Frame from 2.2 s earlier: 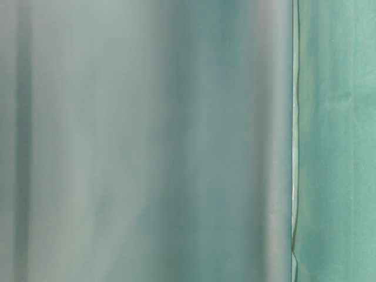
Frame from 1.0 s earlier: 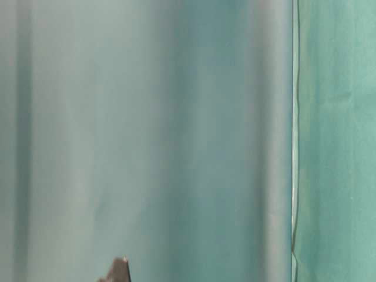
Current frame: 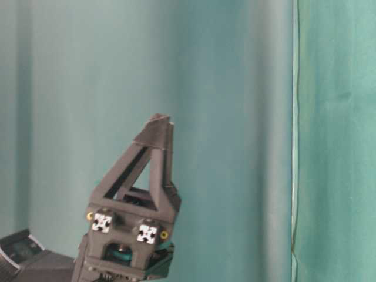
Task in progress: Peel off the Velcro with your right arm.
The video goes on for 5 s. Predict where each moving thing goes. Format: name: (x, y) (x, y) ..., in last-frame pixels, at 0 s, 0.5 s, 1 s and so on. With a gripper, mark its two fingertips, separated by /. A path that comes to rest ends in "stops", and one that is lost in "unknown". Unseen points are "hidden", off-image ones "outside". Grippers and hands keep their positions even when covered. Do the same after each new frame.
black Velcro strap bundle: hidden hidden hidden hidden hidden hidden hidden (271, 160) (234, 173) (197, 190) (198, 195)
left gripper: (163, 115)/(169, 123) outside outside outside outside outside outside (276, 150)/(280, 155) (237, 162)/(243, 166) (196, 178)/(206, 182) (195, 181)/(207, 185)
right gripper: outside outside outside outside outside outside outside outside outside (101, 22)/(144, 4) (129, 55)/(173, 29)

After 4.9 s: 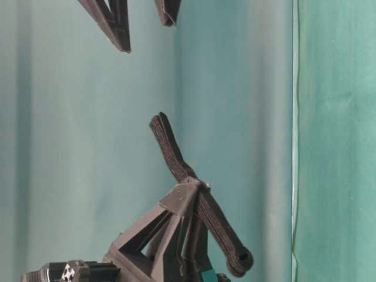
right gripper: (126, 51)/(170, 25) (142, 72)/(187, 48) (152, 94)/(197, 72) (161, 115)/(207, 96) (161, 119)/(203, 103) (163, 122)/(202, 107) (162, 124)/(199, 112) (156, 130)/(188, 121) (154, 130)/(162, 130) (165, 137)/(173, 135) (177, 148)/(184, 146)

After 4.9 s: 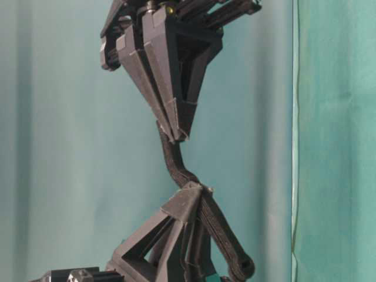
black Velcro strap bundle: (201, 200) (200, 201) (204, 206) (206, 207) (207, 206) (211, 206) (214, 206) hidden (368, 164) (348, 170) (314, 183)
left gripper: (199, 185)/(210, 189) (196, 184)/(207, 189) (197, 185)/(208, 189) (199, 186)/(210, 190) (203, 187)/(212, 191) (206, 189)/(216, 193) (204, 190)/(214, 193) (189, 184)/(195, 186) (192, 184)/(198, 186) (195, 187)/(201, 189) (197, 191)/(203, 193)
right gripper: (175, 142)/(182, 140) (184, 170)/(191, 168) (203, 184)/(211, 181) (226, 187)/(234, 183) (247, 199)/(255, 194) (255, 196)/(263, 191) (278, 186)/(286, 181) (346, 150)/(354, 144) (336, 143)/(345, 137) (280, 133)/(288, 129) (226, 135)/(232, 132)

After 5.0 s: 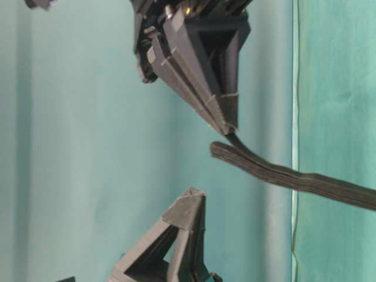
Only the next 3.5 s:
black Velcro strap bundle: (314, 183) (297, 181) (326, 159) (314, 110) hidden hidden hidden hidden
left gripper: (197, 191)/(203, 193) (203, 194)/(207, 196) (203, 194)/(208, 197) (206, 197)/(210, 199) (209, 199)/(212, 201) (211, 200)/(215, 202) stops
right gripper: (226, 135)/(232, 132) (229, 130)/(234, 128) (260, 109)/(265, 107) (249, 105)/(264, 93) (233, 103)/(250, 89) (215, 103)/(228, 90) (202, 101)/(211, 90) (196, 96)/(201, 86)

